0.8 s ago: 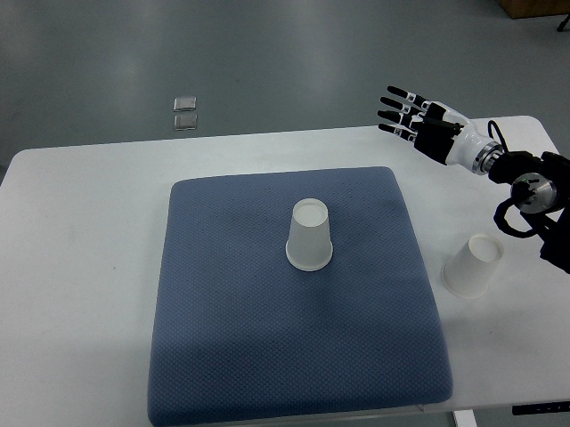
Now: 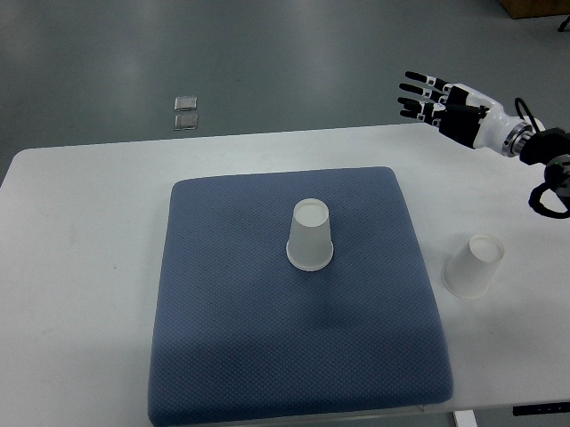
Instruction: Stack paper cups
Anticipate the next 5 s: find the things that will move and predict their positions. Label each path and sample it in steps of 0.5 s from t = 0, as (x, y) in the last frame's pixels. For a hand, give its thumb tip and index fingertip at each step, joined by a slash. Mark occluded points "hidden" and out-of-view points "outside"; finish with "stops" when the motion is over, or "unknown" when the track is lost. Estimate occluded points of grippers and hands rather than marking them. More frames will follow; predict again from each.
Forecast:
white paper cup: (472, 266) (472, 266) (472, 266) (472, 266) (472, 266) (472, 266) (471, 265) (470, 264) (465, 224) (381, 172) (347, 166)
five-fingered robot hand: (436, 114)/(406, 74) (480, 152)/(444, 106) (525, 190)/(482, 138) (555, 236)/(499, 189) (534, 252)/(479, 206) (513, 269)/(458, 223) (501, 271)/(454, 234) (491, 270)/(453, 244) (485, 230)/(448, 206) (402, 174)/(362, 151) (368, 167)/(326, 147)

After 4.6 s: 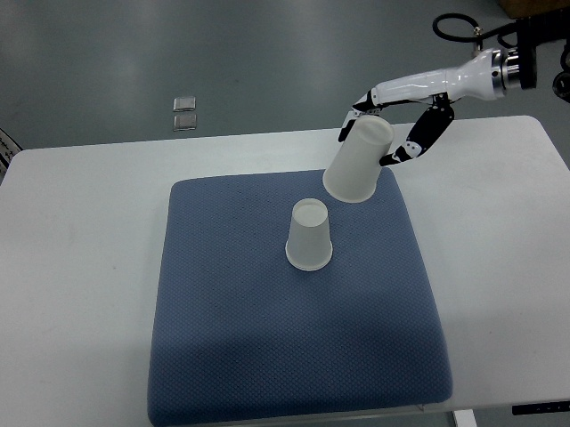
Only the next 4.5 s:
white paper cup: (358, 161) (344, 167) (330, 173) (315, 180) (302, 190) (308, 192) (310, 201) (310, 218) (310, 231) (310, 231)
five-fingered robot hand: (380, 162)/(339, 140) (365, 168)/(323, 149) (349, 174)/(306, 159) (334, 180)/(289, 169) (320, 189)/(275, 180) (325, 192)/(281, 183) (327, 199)/(282, 186) (334, 207)/(275, 183) (338, 203)/(275, 166) (331, 165)/(301, 108)

